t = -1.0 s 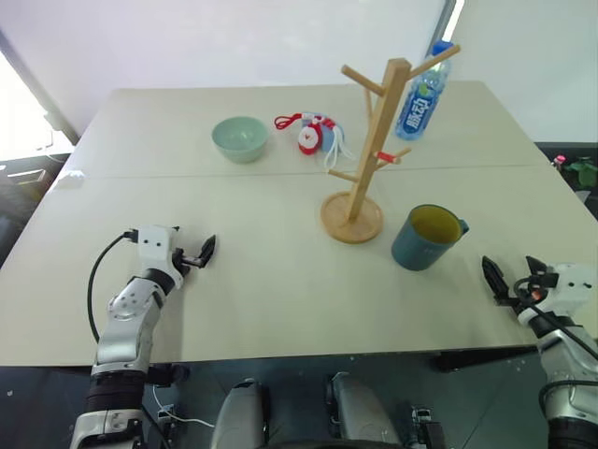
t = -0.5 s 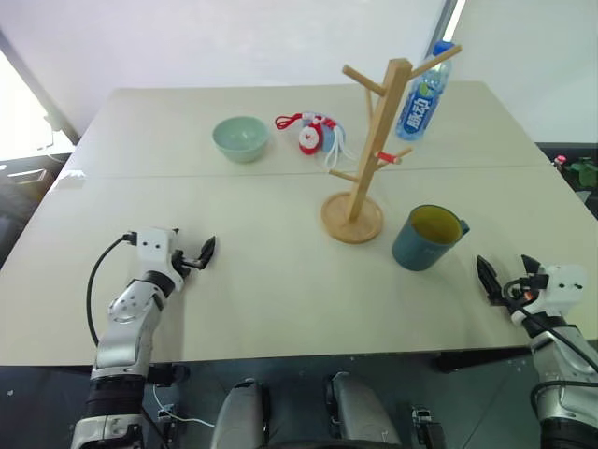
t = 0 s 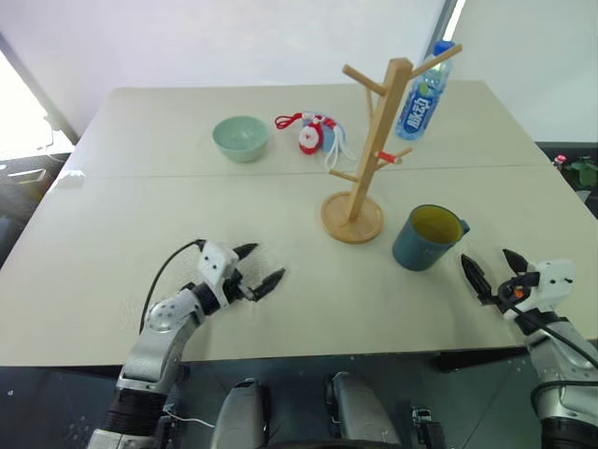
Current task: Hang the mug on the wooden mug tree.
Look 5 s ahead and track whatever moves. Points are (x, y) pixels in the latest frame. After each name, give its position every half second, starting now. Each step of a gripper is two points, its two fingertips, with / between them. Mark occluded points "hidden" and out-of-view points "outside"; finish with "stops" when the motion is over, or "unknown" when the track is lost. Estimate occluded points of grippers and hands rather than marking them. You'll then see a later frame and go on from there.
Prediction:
blue mug with yellow interior: (429, 238) (429, 238) (427, 238) (422, 237) (408, 232) (393, 226) (380, 193) (366, 179) (362, 191) (393, 198) (383, 198)
wooden mug tree: (376, 152) (376, 152) (376, 152) (376, 152) (376, 152) (376, 152) (376, 152) (375, 151) (373, 151) (398, 157) (392, 156)
left gripper: (258, 244)/(285, 268) (283, 257)/(306, 290) (285, 253)/(308, 286) (285, 251)/(308, 284) (286, 244)/(309, 278) (288, 238)/(310, 272) (286, 211)/(309, 247) (287, 202)/(311, 239) (293, 189)/(318, 228) (283, 186)/(309, 222) (233, 202)/(262, 223)
right gripper: (462, 254)/(503, 249) (448, 244)/(487, 232) (442, 239)/(477, 224) (442, 236)/(454, 223) (431, 224)/(441, 212) (419, 212)/(427, 201) (407, 174)/(415, 163) (391, 158)/(401, 145) (375, 166)/(397, 143) (406, 172)/(444, 140) (437, 203)/(475, 184)

